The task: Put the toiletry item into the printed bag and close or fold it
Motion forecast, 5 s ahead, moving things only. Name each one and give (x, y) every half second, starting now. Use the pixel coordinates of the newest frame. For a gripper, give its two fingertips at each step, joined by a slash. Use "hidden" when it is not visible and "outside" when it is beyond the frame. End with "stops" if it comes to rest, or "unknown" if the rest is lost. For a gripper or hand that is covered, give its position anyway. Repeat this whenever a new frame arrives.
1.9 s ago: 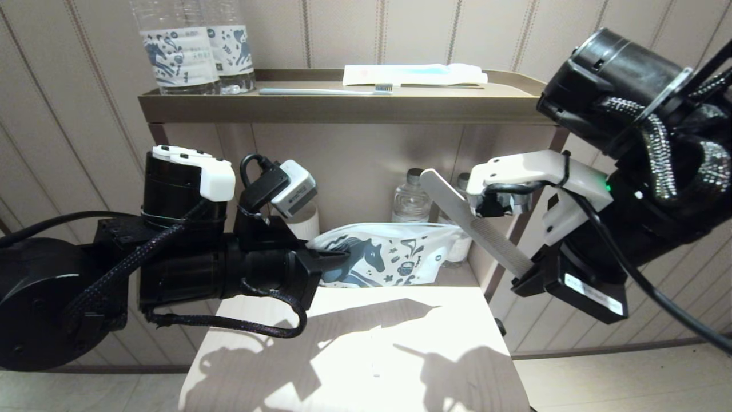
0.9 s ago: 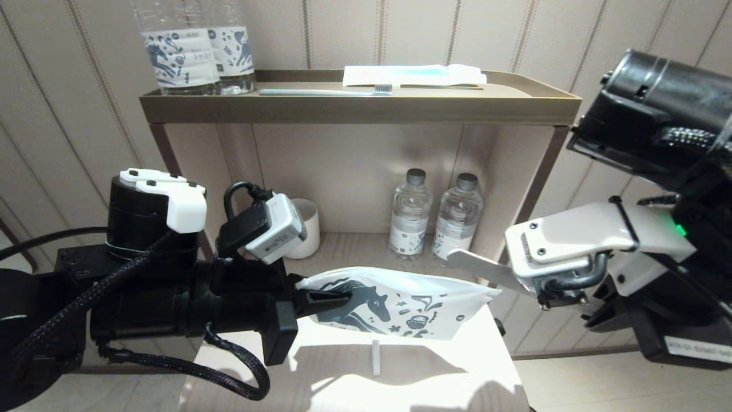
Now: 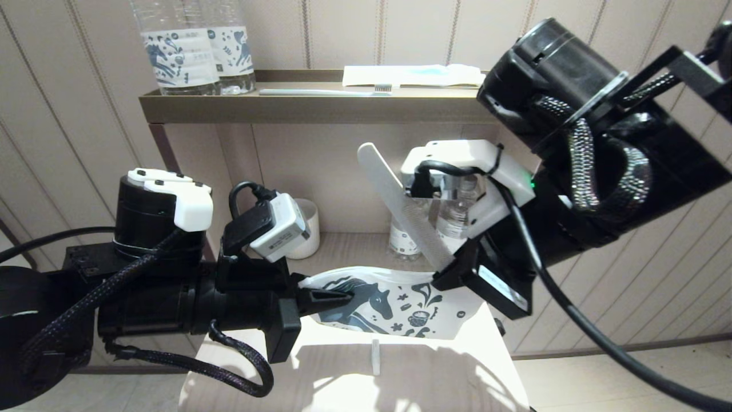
white comb: (406, 208) (376, 192) (375, 185) (384, 199) (388, 214) (386, 223) (391, 207) (382, 229) (387, 204) stops
robot's right gripper: (434, 284)/(435, 280) (397, 258)/(399, 255) (398, 258)/(399, 254) (408, 267)/(409, 263) (413, 293)/(414, 289) (412, 299)/(413, 295) (415, 280)/(416, 277) (409, 301)/(410, 298) (410, 280)/(411, 276) (409, 293)/(410, 289) (404, 286)/(405, 282)

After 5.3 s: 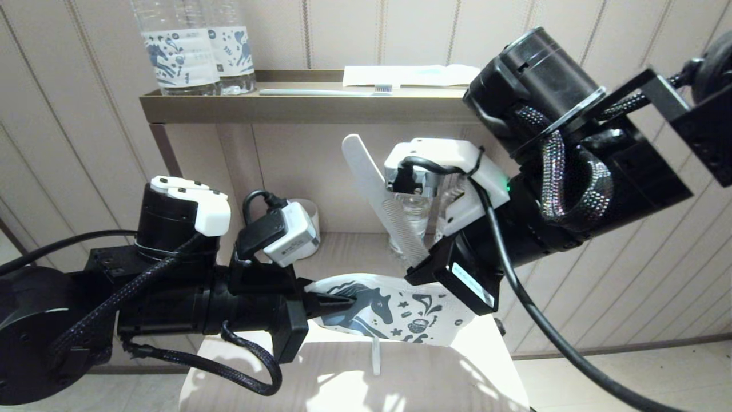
white printed pouch: (392, 309) (391, 307) (390, 306) (389, 304) (386, 302) (384, 300) (386, 300) (390, 301) (393, 299) (372, 289) (322, 282)
white comb: (385, 203) (383, 218) (380, 234) (378, 249) (385, 259) (391, 268) hidden hidden hidden hidden hidden
robot's left gripper: (351, 299)/(352, 301) (351, 300)/(352, 301) (351, 299)/(352, 301) (351, 298)/(352, 300) (350, 297)/(351, 298) (350, 295)/(351, 297) (350, 294)/(351, 296) (351, 293)/(351, 295) (350, 296)/(351, 298) (325, 280)/(326, 282) (284, 283)/(285, 284)
robot's right gripper: (408, 278)/(409, 275) (414, 283)/(415, 279) (411, 296)/(412, 293) (404, 312)/(405, 309) (409, 324)/(410, 321) (427, 331)/(427, 327) (423, 346)/(430, 313) (425, 320)/(438, 269) (479, 317)/(493, 254) (482, 329)/(505, 267) (476, 319)/(513, 277)

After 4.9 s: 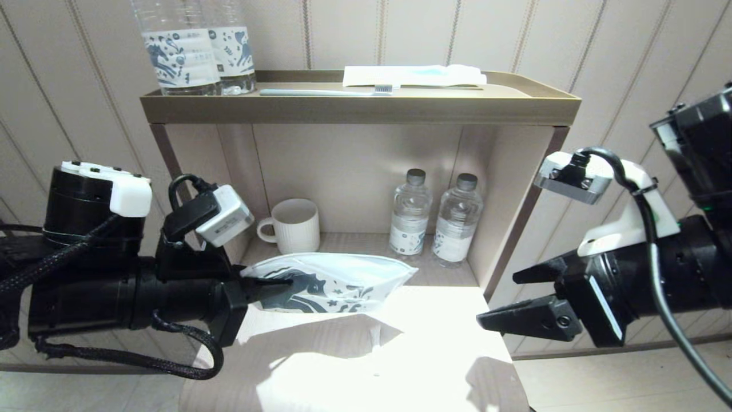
white printed pouch: (326, 284) (298, 272) (282, 258) (273, 252) (265, 247) stops
robot's left gripper: (289, 284)/(290, 285) (260, 274)/(261, 276) (245, 262)/(246, 263) (233, 255)/(235, 256) (229, 250)/(230, 251) stops
robot's right gripper: (478, 319)/(514, 276) (441, 315)/(481, 274) (389, 329)/(437, 292) (381, 347)/(401, 329) (377, 350)/(392, 338) (356, 372)/(394, 340) (349, 375)/(395, 340) stops

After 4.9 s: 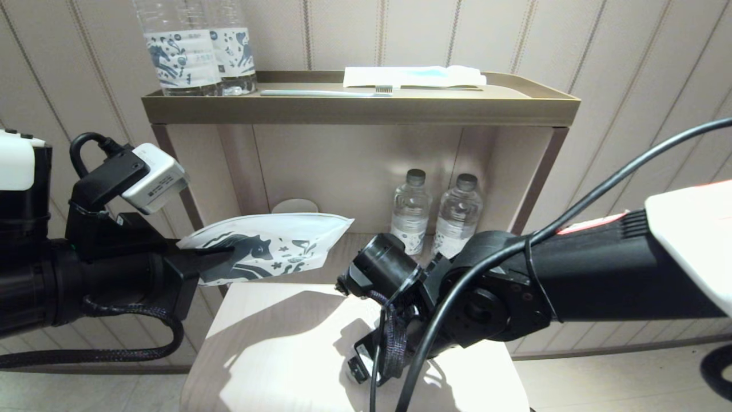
white printed pouch: (265, 247) (265, 247) (265, 246) (265, 248) (267, 250) (268, 254) (274, 260) (329, 291) (367, 298) (379, 298) (380, 298)
small white toothpaste tube: hidden hidden hidden hidden hidden (369, 341) (388, 303) (439, 247) (406, 254) (384, 267) (384, 279)
robot's left gripper: (229, 251)/(230, 252) (229, 250)/(230, 251) (229, 249)/(231, 251) (229, 250)/(231, 251) (230, 252)/(231, 253) (230, 257)/(232, 258) (238, 262)/(239, 263) (286, 289)/(287, 291) (346, 282)/(347, 284) stops
robot's right gripper: (351, 377)/(399, 339) (350, 376)/(400, 337) (348, 372)/(400, 332) (349, 376)/(401, 335) (361, 370)/(390, 347) (374, 362)/(377, 360) (394, 320)/(397, 318) (461, 246)/(464, 244) (400, 271)/(402, 270) (387, 291)/(390, 289) (392, 293)/(395, 291)

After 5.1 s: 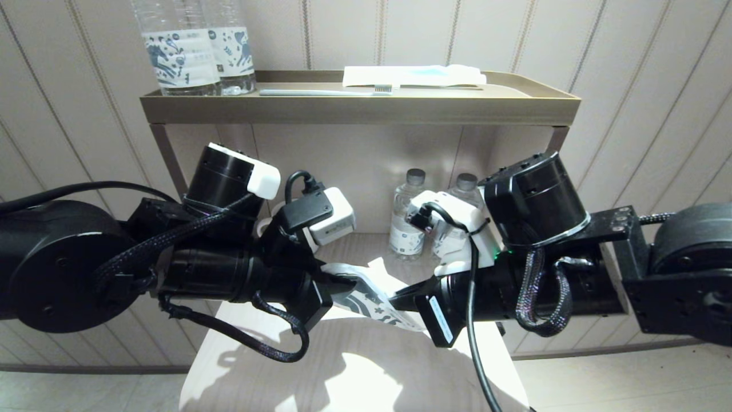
white printed pouch: (380, 298) (382, 293) (378, 290) (382, 290) (385, 290) (386, 289) (385, 288) (380, 291) (375, 290) (372, 285) (369, 280)
small white toothpaste tube: (384, 283) (396, 276) (397, 282) (396, 266) (402, 247) (410, 244) (408, 264) (399, 278) (396, 286) (403, 289) (409, 291)
robot's left gripper: (351, 282)/(352, 284) (348, 281)/(349, 282) (347, 275)/(348, 276) (348, 276)/(348, 278) (347, 278)/(347, 279) (348, 276)/(349, 278) (348, 275)/(349, 277) (348, 276)/(348, 278) (348, 276)/(349, 277) (349, 267)/(349, 268) (344, 265)/(345, 266)
robot's right gripper: (392, 300)/(394, 298) (404, 294)/(406, 291) (408, 303)/(410, 300) (402, 284)/(405, 281) (404, 268)/(407, 265) (418, 260)/(420, 257) (416, 287)/(419, 283) (407, 298)/(409, 295) (405, 299)/(407, 296) (414, 307)/(415, 303) (421, 312)/(422, 308)

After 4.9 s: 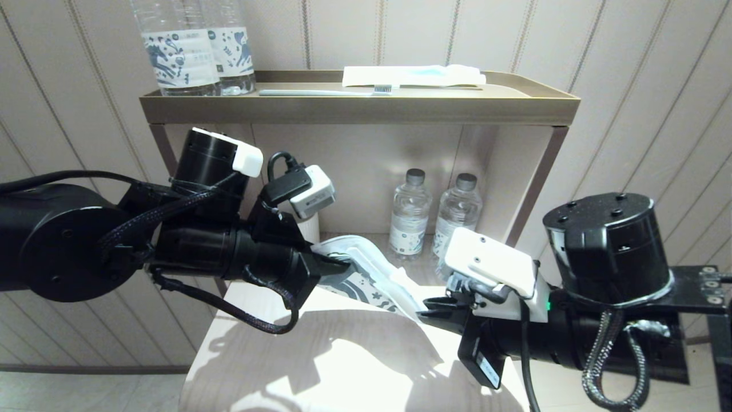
white printed pouch: (368, 280) (371, 282) (373, 284) (376, 286) (380, 286) (382, 287) (389, 291) (396, 292) (408, 302) (427, 339) (435, 346)
robot's left gripper: (345, 264)/(345, 266) (344, 266)/(345, 267) (349, 270)/(350, 272) (354, 275)/(355, 277) (356, 277)/(357, 278) (356, 277)/(357, 278) (356, 278)/(357, 279) (353, 283)/(354, 285) (380, 281)/(381, 282) (379, 318)/(380, 319) (393, 321)/(394, 322)
robot's right gripper: (420, 312)/(422, 308) (421, 318)/(423, 314) (419, 313)/(420, 309) (406, 306)/(408, 302) (396, 296)/(398, 292) (389, 310)/(406, 283) (385, 314)/(416, 265) (399, 319)/(436, 247) (377, 313)/(420, 249) (366, 287)/(415, 236) (362, 313)/(403, 258)

